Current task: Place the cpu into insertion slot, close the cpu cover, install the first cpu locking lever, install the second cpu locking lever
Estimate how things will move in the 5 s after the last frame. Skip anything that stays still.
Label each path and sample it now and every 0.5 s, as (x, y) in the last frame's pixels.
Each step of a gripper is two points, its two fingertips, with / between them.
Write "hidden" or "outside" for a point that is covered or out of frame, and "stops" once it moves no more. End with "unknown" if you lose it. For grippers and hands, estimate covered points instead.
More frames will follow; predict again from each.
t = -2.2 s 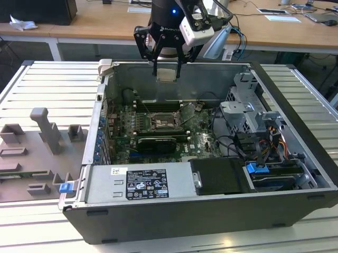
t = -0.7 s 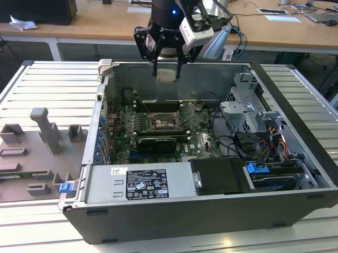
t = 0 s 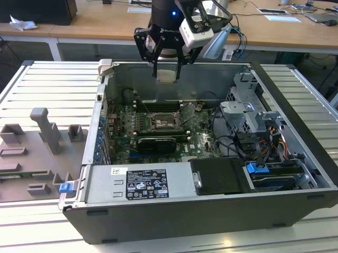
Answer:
silver CPU chip: (166, 76) (166, 82) (165, 84) (165, 86) (165, 87) (165, 89) (165, 91) (165, 92) (165, 94) (164, 96) (164, 98)
gripper: (176, 81)/(157, 80) (175, 86)/(157, 85) (175, 87)/(156, 86) (175, 88)/(156, 87) (175, 90)/(156, 89) (174, 93)/(156, 92) (174, 94)/(156, 93) (174, 95)/(156, 94) (174, 97)/(156, 96) (174, 98)/(156, 97) (174, 100)/(156, 99)

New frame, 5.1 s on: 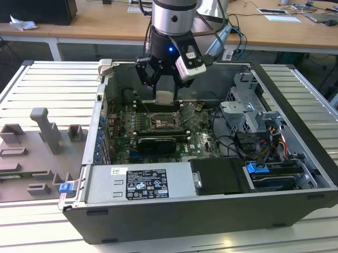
silver CPU chip: (164, 98) (164, 99) (164, 100) (164, 101) (164, 102) (164, 103) (164, 104) (164, 105) (164, 106) (164, 108) (164, 110)
gripper: (174, 100)/(156, 99) (174, 102)/(156, 101) (173, 102)/(156, 101) (173, 103)/(156, 102) (173, 104)/(156, 104) (173, 105)/(156, 104) (173, 106)/(156, 105) (173, 107)/(156, 106) (173, 107)/(156, 107) (173, 109)/(156, 109) (172, 112)/(156, 111)

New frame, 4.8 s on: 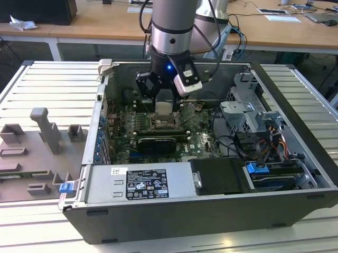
silver CPU chip: (164, 109) (164, 110) (164, 112) (165, 112) (166, 113) (166, 114) (167, 115) stops
gripper: (172, 111)/(156, 110) (173, 113)/(156, 112) (173, 114)/(157, 112) (174, 115)/(158, 112) (174, 117)/(159, 113) (175, 119)/(160, 114) (176, 120)/(162, 114) (176, 121)/(162, 114) (175, 123)/(162, 115) stops

